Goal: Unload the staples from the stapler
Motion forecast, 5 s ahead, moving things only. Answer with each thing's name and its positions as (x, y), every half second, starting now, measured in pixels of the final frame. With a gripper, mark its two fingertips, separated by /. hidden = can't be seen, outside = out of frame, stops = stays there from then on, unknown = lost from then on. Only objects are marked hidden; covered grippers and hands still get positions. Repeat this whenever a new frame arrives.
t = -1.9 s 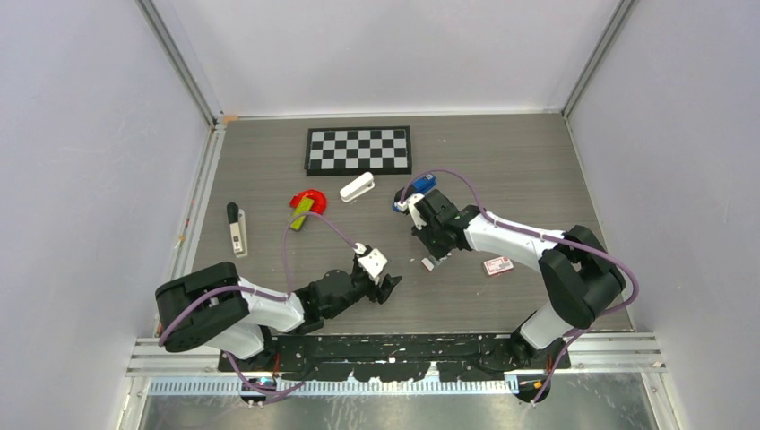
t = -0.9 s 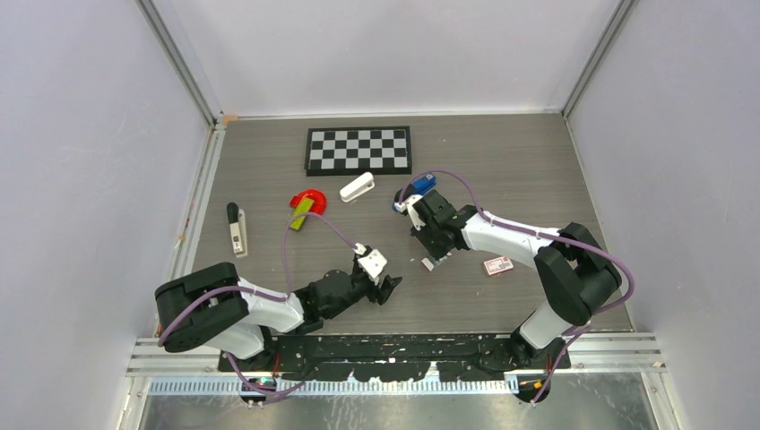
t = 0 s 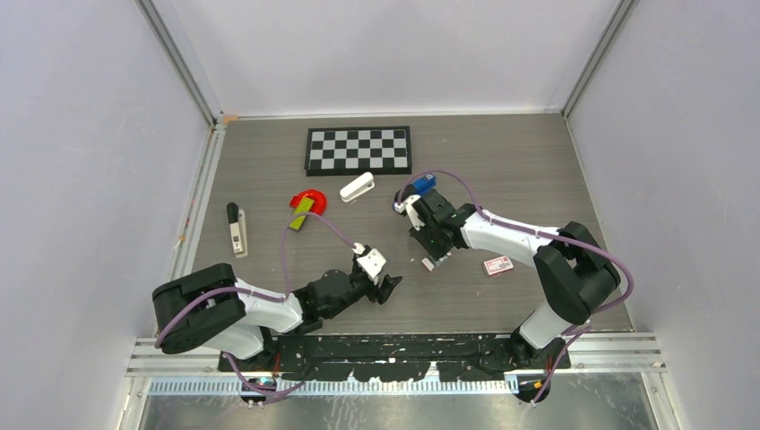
robot's left gripper: (387, 258)/(402, 275) (385, 257)/(403, 276) (384, 257)/(402, 275) (382, 258)/(400, 277) (381, 258)/(399, 276) (346, 233)/(377, 249) (276, 200)/(306, 191) (230, 198)/(258, 184) (217, 212)/(247, 201) (227, 215)/(245, 210) (234, 214)/(242, 211)

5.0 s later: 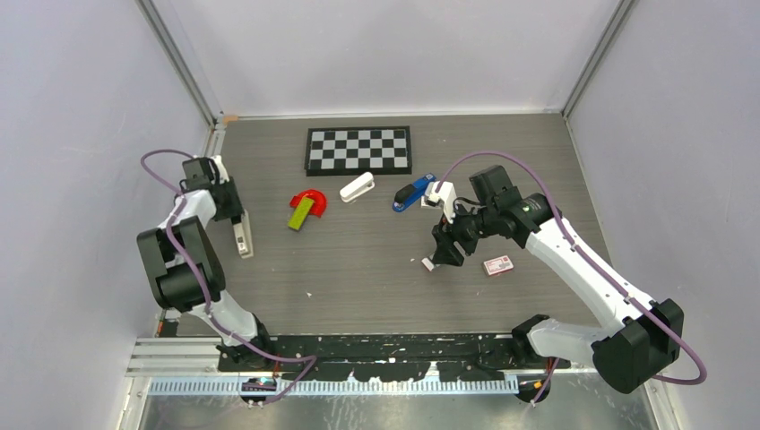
beige and black stapler: (240, 230) (292, 235) (328, 241) (352, 247) (376, 253) (378, 256) (380, 252) (374, 252) (373, 256) (374, 258) (380, 261)
robot's left gripper: (234, 214)/(242, 211) (263, 213)/(271, 210) (348, 232)/(354, 233) (363, 233)/(370, 234) (366, 235)/(372, 236) (371, 239)/(378, 241) (361, 239)/(368, 242) (337, 245)/(342, 245) (334, 260)/(338, 256) (333, 262)/(335, 254) (330, 267)/(332, 254)
robot's right gripper: (434, 260)/(441, 242) (429, 263)/(434, 245) (398, 230)/(407, 218) (388, 229)/(397, 226) (382, 234)/(390, 231) (383, 236)/(385, 235) (393, 228)/(393, 228) (401, 224)/(402, 225) (405, 240)/(405, 240) (412, 239)/(413, 239) (412, 237)/(413, 237)

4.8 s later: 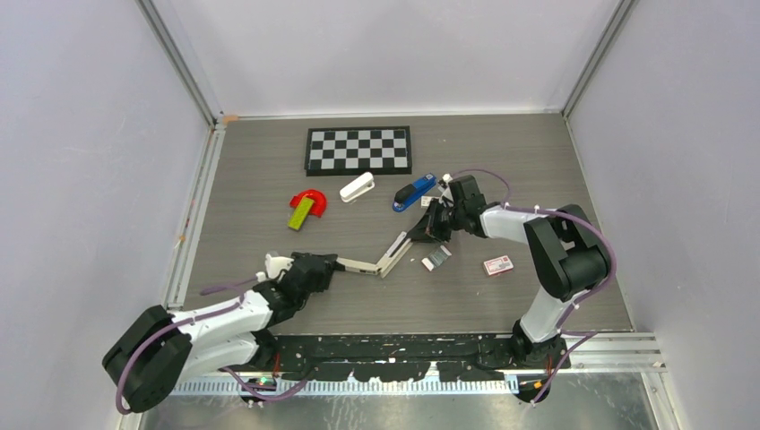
beige and black stapler: (374, 259) (393, 265) (393, 265) (393, 265) (393, 265) (393, 265) (391, 267) (386, 267) (381, 264) (380, 260) (379, 257)
robot's left gripper: (330, 265)/(332, 256) (319, 272)/(323, 252) (329, 251)/(353, 255) (384, 251)/(393, 284) (385, 264)/(382, 297) (390, 275)/(388, 286) (383, 284)/(382, 289) (384, 278)/(383, 284) (381, 280)/(380, 286) (381, 273)/(380, 278) (380, 265)/(379, 270)
robot's right gripper: (412, 237)/(413, 238) (412, 237)/(415, 238) (408, 240)/(415, 241) (416, 220)/(426, 217) (421, 224)/(431, 220) (423, 226)/(431, 221) (428, 233)/(435, 222) (444, 270)/(432, 235) (410, 262)/(402, 230) (390, 258)/(388, 222) (386, 259)/(384, 230)

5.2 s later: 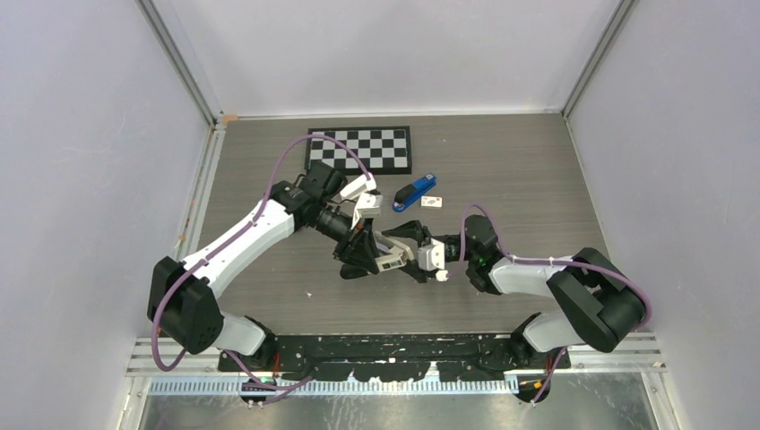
beige and black stapler: (379, 257) (374, 256) (368, 258) (361, 261) (365, 255) (373, 247) (362, 255) (369, 269) (365, 269) (367, 237) (372, 223)
robot's left gripper: (381, 265)/(379, 270) (378, 264)/(377, 269) (359, 260)/(360, 263) (353, 266)/(355, 268) (359, 254)/(361, 255) (375, 243)/(376, 243) (364, 246)/(364, 245) (364, 230)/(364, 230) (361, 226)/(361, 226) (320, 220)/(338, 239) (332, 212)/(345, 225)
robot's right gripper: (382, 259)/(381, 233) (384, 250)/(384, 234) (402, 237)/(397, 224) (403, 255)/(395, 243) (408, 248)/(402, 235) (423, 259)/(418, 243) (401, 264)/(398, 250) (373, 280)/(370, 268) (360, 275)/(358, 264) (358, 239)/(357, 230) (372, 223)/(369, 217)

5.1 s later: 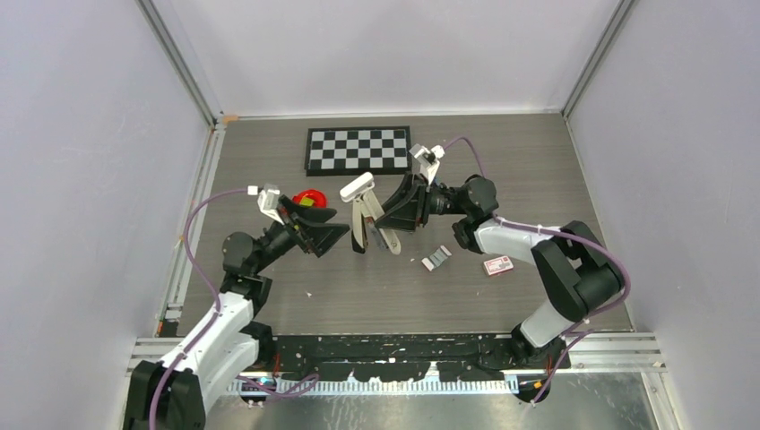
beige and black stapler: (373, 222) (374, 223) (365, 230) (331, 233) (289, 238) (267, 245) stops
robot's left gripper: (335, 211)/(347, 224) (360, 221)/(363, 235) (364, 229)/(365, 233) (327, 231)/(331, 233) (272, 244)/(279, 242) (252, 256)/(257, 250) (245, 252)/(263, 230) (269, 231)/(289, 215) (337, 241)/(353, 238) (373, 238)/(394, 243) (401, 229)/(412, 231)
robot's right gripper: (375, 222)/(372, 215) (376, 223)/(372, 216) (376, 228)/(368, 214) (391, 212)/(393, 187) (398, 215)/(406, 191) (399, 214)/(408, 190) (406, 209)/(416, 185) (418, 211)/(429, 186) (439, 216)/(451, 189) (444, 215)/(457, 191) (453, 208)/(470, 187)

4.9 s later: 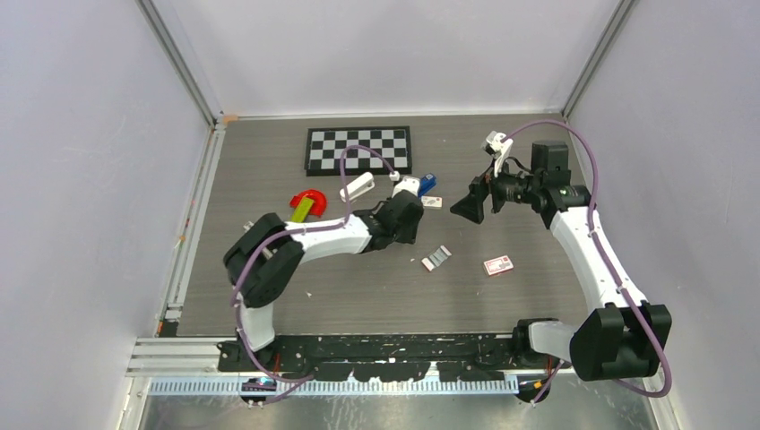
robot's left gripper: (401, 228)/(412, 231) (407, 224)/(418, 226) (408, 226)/(415, 227) (411, 227)/(414, 228) (406, 237)/(409, 239) (383, 268)/(385, 270) (380, 267)/(392, 277) (364, 243)/(390, 263) (321, 232)/(353, 243) (256, 235)/(295, 240) (243, 235)/(284, 238)
robot's right gripper: (452, 208)/(469, 187) (453, 208)/(470, 189) (454, 208)/(471, 189) (454, 208)/(471, 189) (453, 209)/(470, 190) (452, 211)/(466, 191) (451, 212)/(465, 191) (444, 240)/(449, 209) (423, 266)/(409, 236) (402, 275)/(389, 256) (388, 280)/(377, 264)

